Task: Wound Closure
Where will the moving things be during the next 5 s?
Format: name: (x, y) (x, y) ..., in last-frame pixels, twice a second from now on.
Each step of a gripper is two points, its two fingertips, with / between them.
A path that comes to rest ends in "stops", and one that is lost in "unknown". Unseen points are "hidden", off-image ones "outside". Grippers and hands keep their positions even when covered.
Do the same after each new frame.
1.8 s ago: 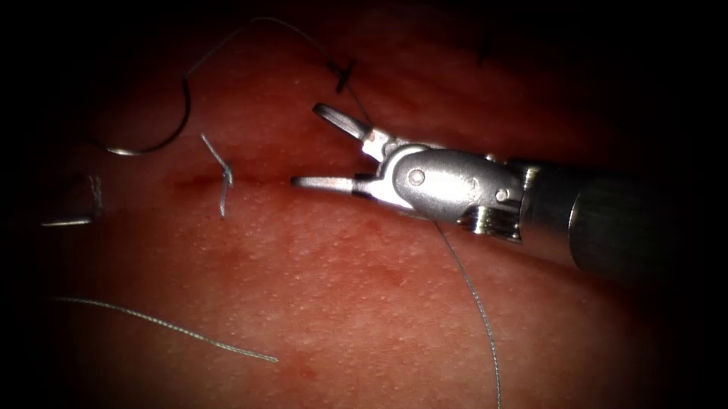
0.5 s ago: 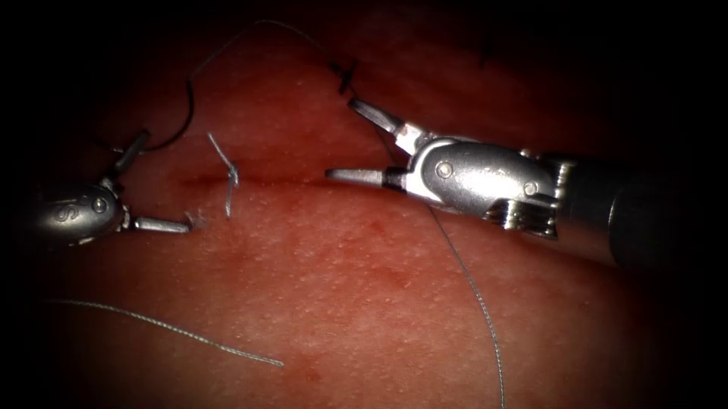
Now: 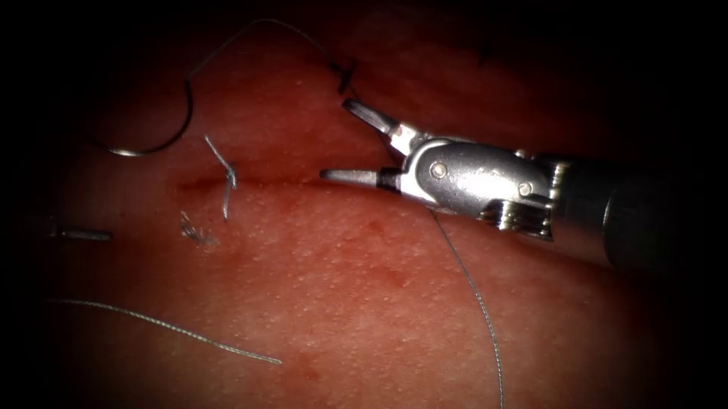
curved suture needle: (165, 133) (166, 133) (167, 132) (163, 128) (205, 114) (318, 153) (330, 171) (342, 188) (352, 202) (348, 203) (323, 211)
long grey suture thread: (407, 176) (407, 176) (409, 176) (389, 170) (461, 142) (555, 148) (566, 146) (578, 144) (590, 143) (601, 153) (592, 173)
left gripper: (63, 151)/(110, 236) (77, 126)/(123, 204) (136, 119)/(153, 197) (152, 151)/(155, 170) (195, 128)/(199, 149) (299, 182)/(305, 204) (298, 175)/(317, 232) (296, 168)/(330, 260) (295, 159)/(337, 282) (301, 149)/(324, 275) (318, 161)/(322, 245)
right gripper: (345, 103)/(320, 174) (346, 103)/(321, 175) (343, 104)/(318, 176) (339, 106)/(314, 177) (397, 109)/(365, 172) (384, 147)/(361, 192) (370, 145)/(353, 178) (355, 142)/(345, 164) (346, 138)/(341, 151) (350, 132)/(344, 154) (319, 149)/(314, 178)

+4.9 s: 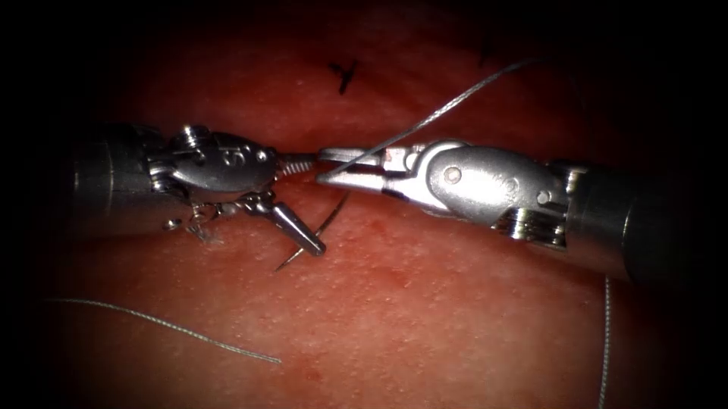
curved suture needle: (325, 216) (315, 191) (304, 166) (297, 153) (294, 156) (292, 160) (328, 165) (317, 153) (293, 138) (283, 135) (283, 141)
long grey suture thread: (594, 176) (586, 163) (579, 150) (574, 141) (571, 137) (567, 145) (582, 143) (563, 142) (535, 142) (519, 142) (513, 142)
left gripper: (317, 161)/(322, 251) (323, 160)/(324, 222) (328, 158)/(325, 193) (331, 158)/(328, 177) (331, 162)/(332, 179) (327, 165)/(327, 180) (266, 156)/(288, 250) (266, 175)/(286, 255) (284, 202)/(295, 239) (289, 217)/(298, 239) (285, 225)/(296, 250)
right gripper: (320, 153)/(317, 178) (314, 132)/(299, 176) (308, 111)/(281, 174) (307, 98)/(276, 161) (311, 98)/(289, 131) (301, 104)/(289, 130) (323, 99)/(314, 121) (305, 89)/(298, 108) (274, 77)/(271, 95) (262, 77)/(260, 93) (262, 83)/(260, 99)

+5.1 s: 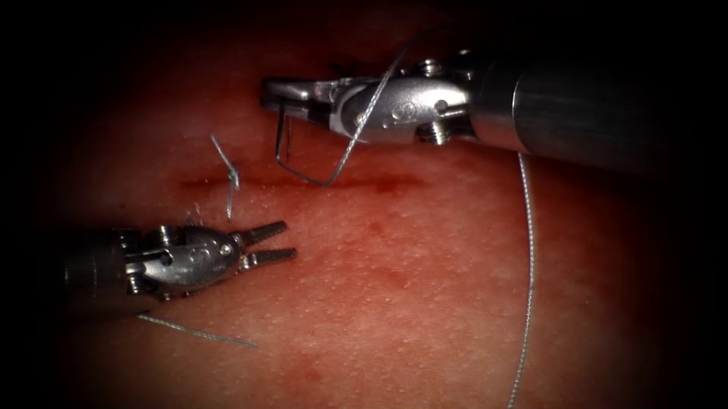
curved suture needle: (283, 142) (277, 142) (273, 157) (271, 181) (273, 205) (277, 225) (277, 237) (282, 242) (288, 220) (285, 175) (279, 142)
long grey suture thread: (512, 142) (505, 142) (497, 147) (487, 156) (481, 163) (477, 170) (476, 175) (479, 180) (485, 177) (484, 164) (478, 148)
left gripper: (284, 226)/(296, 252) (284, 227)/(295, 255) (286, 222)/(297, 251) (290, 213)/(300, 243) (290, 207)/(300, 236) (285, 207)/(295, 236) (273, 213)/(286, 245) (269, 214)/(282, 248) (273, 215)/(286, 248) (280, 220)/(292, 251) (279, 224)/(290, 255)
right gripper: (262, 84)/(260, 100) (257, 86)/(256, 102) (253, 97)/(252, 112) (250, 115)/(250, 130) (247, 136)/(248, 150) (246, 156)/(248, 171) (249, 169)/(250, 185) (253, 178)/(254, 194) (261, 163)/(261, 180) (258, 130)/(257, 148) (253, 107)/(250, 123)

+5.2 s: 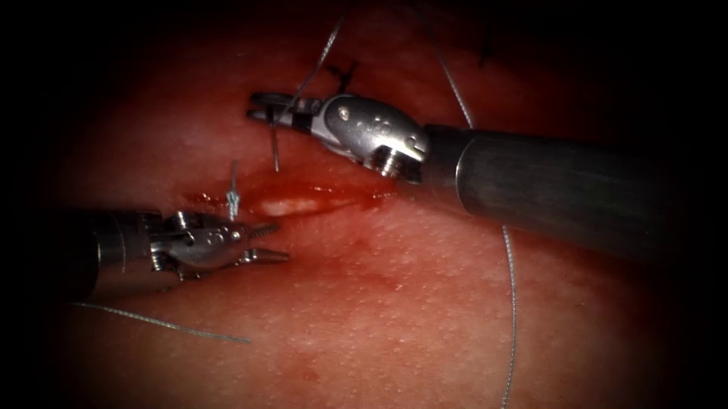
curved suture needle: (276, 128) (272, 130) (268, 132) (269, 142) (268, 173) (272, 204) (279, 204) (283, 191) (284, 190) (285, 196) (283, 222)
long grey suture thread: (475, 142) (461, 142) (447, 142) (437, 145) (427, 154) (427, 162) (435, 161) (433, 157) (433, 157) (434, 160) (456, 177)
left gripper: (279, 226)/(289, 257) (278, 228)/(288, 259) (278, 229)/(288, 260) (278, 229)/(287, 260) (276, 230)/(285, 262) (272, 235)/(280, 265) (269, 237)/(274, 268) (275, 226)/(279, 264) (292, 209)/(293, 251) (301, 207)/(301, 239) (296, 241)/(297, 257)
right gripper: (250, 98)/(248, 114) (248, 100)/(244, 113) (246, 103)/(242, 115) (245, 120)/(242, 130) (242, 148)/(239, 157) (249, 160)/(242, 177) (278, 142)/(264, 171) (301, 132)/(287, 158) stops

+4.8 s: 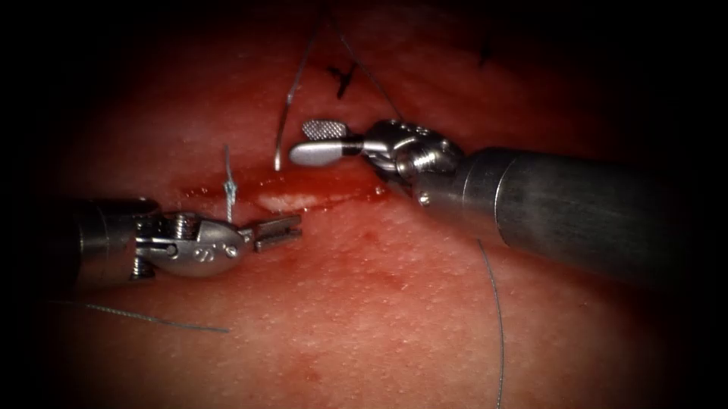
curved suture needle: (286, 208) (279, 242) (273, 194) (267, 145) (287, 155) (307, 165) (312, 171) (317, 173) (319, 178) (314, 186) (309, 193)
long grey suture thread: (436, 165) (486, 195) (486, 204) (486, 212) (480, 206) (473, 200) stops
left gripper: (299, 219)/(301, 233) (291, 274)/(291, 292) (292, 238)/(293, 258) (292, 202)/(296, 225) (311, 215)/(314, 237) (330, 229)/(333, 250) (336, 237)/(337, 257) (299, 220)/(303, 256) (277, 204)/(281, 243) (280, 200)/(282, 225) (284, 195)/(283, 207)
right gripper: (303, 128)/(290, 155) (304, 132)/(292, 159) (312, 149)/(305, 169) (320, 166)/(317, 180) (308, 155)/(307, 173) (297, 144)/(297, 166) (286, 151)/(285, 167) (291, 146)/(289, 157) (294, 138)/(292, 150) (289, 137)/(287, 151) (284, 135)/(283, 152)

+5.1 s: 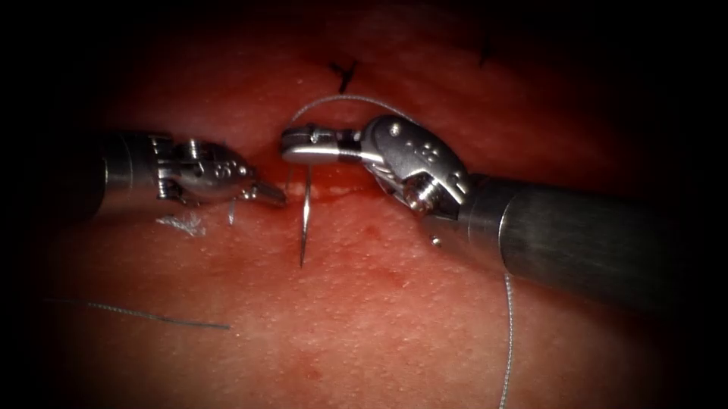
curved suture needle: (308, 194) (302, 178) (297, 163) (294, 160) (279, 167) (278, 167) (278, 168) (281, 168) (286, 167) stops
long grey suture thread: (473, 199) (481, 199) (491, 198) (497, 197) (489, 201) (491, 201) stops
left gripper: (284, 194)/(283, 203) (280, 199)/(277, 207) (276, 204)/(271, 210) (275, 209)/(268, 216) (273, 211)/(262, 222) (257, 261)/(256, 277) (287, 265)/(288, 281) (283, 269)/(283, 285) (285, 266)/(285, 281) stops
right gripper: (283, 135)/(282, 152) (282, 121)/(280, 138) (283, 107)/(280, 124) (282, 101)/(279, 117) (263, 116)/(258, 132) (262, 118)/(258, 136) (259, 120)/(256, 139) (257, 132)/(255, 149) (263, 132)/(262, 148) (268, 130)/(267, 147) (267, 128)/(266, 144)

